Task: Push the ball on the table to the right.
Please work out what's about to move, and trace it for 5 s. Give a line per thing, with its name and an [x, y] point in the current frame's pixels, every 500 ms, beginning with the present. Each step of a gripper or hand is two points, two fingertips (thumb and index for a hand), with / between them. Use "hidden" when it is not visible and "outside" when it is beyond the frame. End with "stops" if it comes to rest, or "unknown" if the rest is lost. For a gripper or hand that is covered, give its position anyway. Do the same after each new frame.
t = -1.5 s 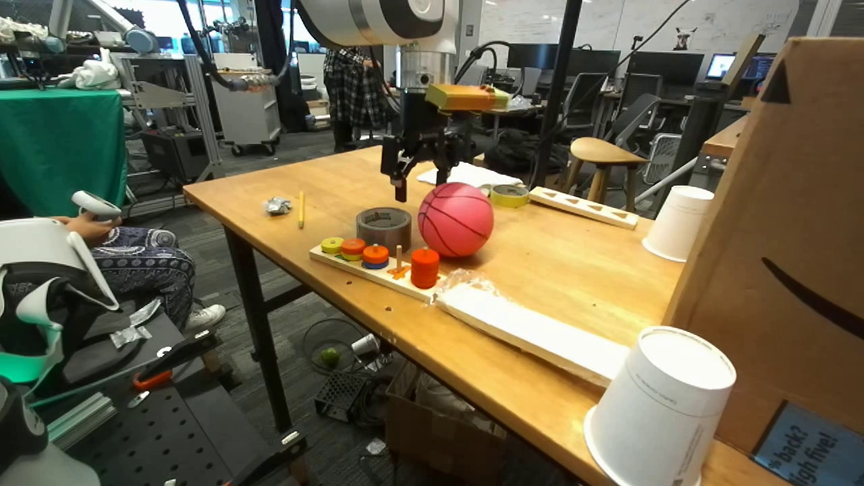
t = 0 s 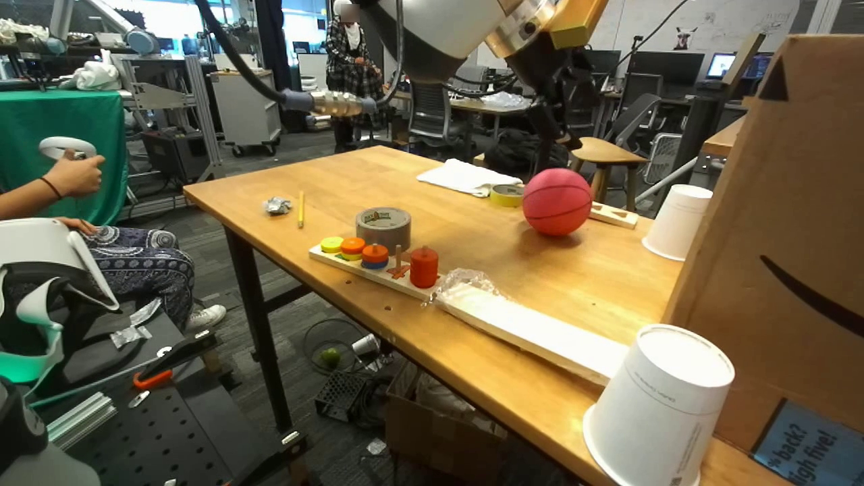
pink mini basketball: [556, 203] [553, 197] [543, 200] [530, 205] [525, 208] [547, 203] [590, 212] [576, 212] [522, 208] [481, 203] [495, 201]
human hand on the right: [72, 153]/[103, 159] [87, 163]/[118, 165] [96, 181]/[127, 183] [102, 203]/[134, 206] [96, 208]/[129, 215] [54, 170]/[90, 184] [68, 164]/[100, 176] [69, 174]/[102, 182] [76, 184]/[111, 186] [101, 186]/[134, 184] [118, 197]/[149, 194]
gripper: [593, 106]/[576, 147] [476, 139]/[448, 170] [408, 154]/[377, 173] [447, 137]/[414, 156] [472, 167]/[437, 182] [530, 172]/[495, 192] [609, 127]/[568, 159] [567, 125]/[530, 155] [525, 144]/[489, 169] [478, 157]/[440, 172] [438, 148]/[400, 158]

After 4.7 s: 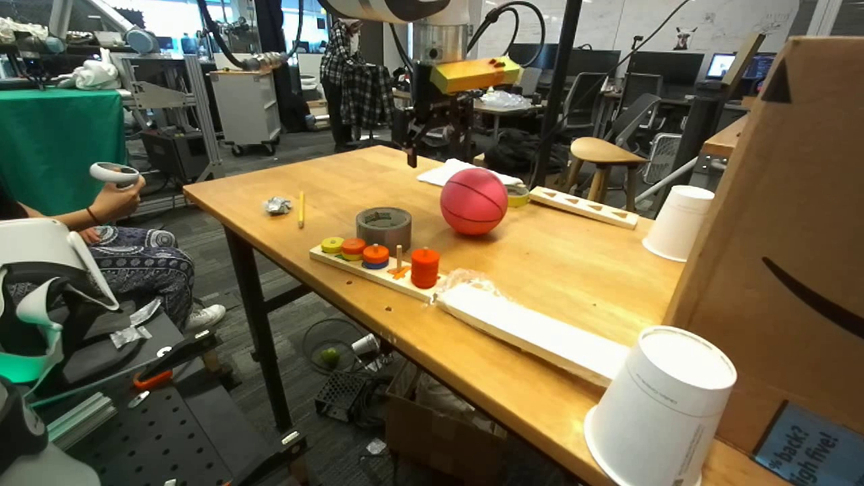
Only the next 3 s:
pink mini basketball: [474, 201] [515, 201] [558, 204] [562, 207] [553, 212] [635, 238] [622, 239]
human hand on the right: [112, 185]/[143, 181] [124, 208]/[155, 205] [142, 225]/[171, 223] [144, 254]/[175, 252] outside outside [5, 142]/[41, 157]
human hand on the left: [81, 235]/[99, 240] [72, 225]/[89, 226] [73, 216]/[93, 213] [88, 195]/[108, 190] [151, 162]/[170, 151] [144, 187]/[163, 178] [135, 190]/[154, 182]
gripper: [453, 156]/[415, 168] [438, 145]/[402, 156] [452, 153]/[418, 164] [485, 167]/[454, 178] [549, 193]/[516, 207] [661, 149]/[631, 183] [690, 106]/[661, 158]

